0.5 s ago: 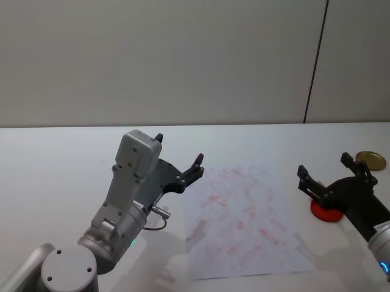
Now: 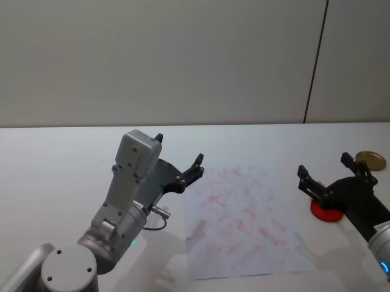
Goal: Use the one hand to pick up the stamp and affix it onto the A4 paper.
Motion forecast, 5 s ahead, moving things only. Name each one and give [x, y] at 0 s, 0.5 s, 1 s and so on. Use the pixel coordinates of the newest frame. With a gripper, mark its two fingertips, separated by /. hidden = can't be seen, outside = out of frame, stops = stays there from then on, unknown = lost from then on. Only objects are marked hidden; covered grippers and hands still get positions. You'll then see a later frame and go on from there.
wooden block stamp: [322, 195] [322, 195] [322, 195] [322, 195] [322, 195] [322, 195] [322, 194] [312, 189] [284, 187] [271, 200] [269, 205]
robot's right gripper: [299, 170]/[339, 156] [302, 169]/[341, 156] [308, 177]/[344, 165] [308, 188]/[341, 177] [305, 195]/[337, 185] [305, 196]/[328, 189] [312, 194]/[320, 191] [305, 185]/[312, 182] [275, 188]/[282, 184] [262, 200]/[269, 196] [260, 206]/[267, 202]

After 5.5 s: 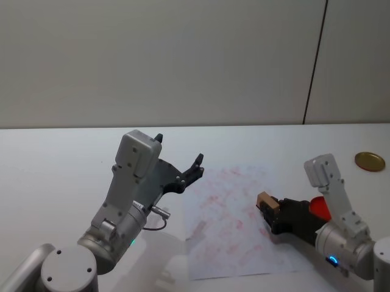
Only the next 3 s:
wooden block stamp: [268, 206] [271, 192] [295, 173] [317, 180] [326, 191] [330, 200] [330, 200]
robot's right gripper: [260, 207]/[266, 204] [265, 192]/[272, 188] [289, 174]/[296, 170] [310, 179]/[318, 176] [318, 191]/[325, 188] [318, 200]/[331, 196] [312, 201]/[339, 191]

